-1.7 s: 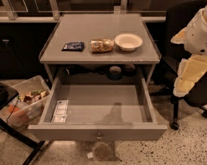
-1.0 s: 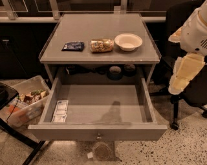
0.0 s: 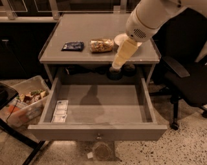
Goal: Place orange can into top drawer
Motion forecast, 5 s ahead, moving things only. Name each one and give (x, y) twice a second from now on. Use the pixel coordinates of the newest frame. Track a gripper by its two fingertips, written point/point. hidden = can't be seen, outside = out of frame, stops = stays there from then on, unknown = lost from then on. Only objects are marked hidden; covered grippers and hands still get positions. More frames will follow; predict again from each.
robot gripper: (115, 67)/(127, 28) (105, 56)/(121, 25) (102, 52)/(119, 24) (100, 51)/(116, 23) (93, 50)/(110, 22) (87, 48)/(103, 23) (81, 47)/(97, 23) (78, 46)/(93, 24) (80, 48)/(93, 25) (81, 49)/(94, 28) (84, 50)/(95, 31)

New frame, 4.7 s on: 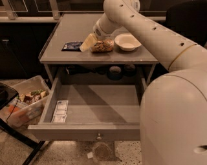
orange can: (102, 45) (102, 45) (102, 45) (101, 45) (99, 43) (97, 42) (98, 41) (104, 54) (108, 72) (111, 85) (111, 88)
robot gripper: (82, 50)/(94, 29) (85, 50)/(95, 32) (88, 51)/(96, 35) (90, 50)/(96, 37) (88, 48)/(95, 35) (87, 46)/(94, 33) (88, 46)/(96, 32) (95, 57)/(102, 44) (101, 74)/(106, 62) (105, 87)/(108, 76) (105, 90)/(109, 78)

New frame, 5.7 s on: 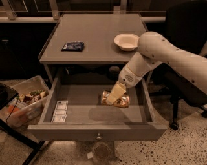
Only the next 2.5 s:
orange can: (115, 99) (108, 109) (102, 111) (99, 111) (101, 108) (100, 107)
robot gripper: (109, 103)/(113, 90) (101, 112)/(106, 100) (95, 114)/(100, 103) (92, 113)/(98, 102) (93, 109)/(100, 99) (90, 111)/(101, 95)

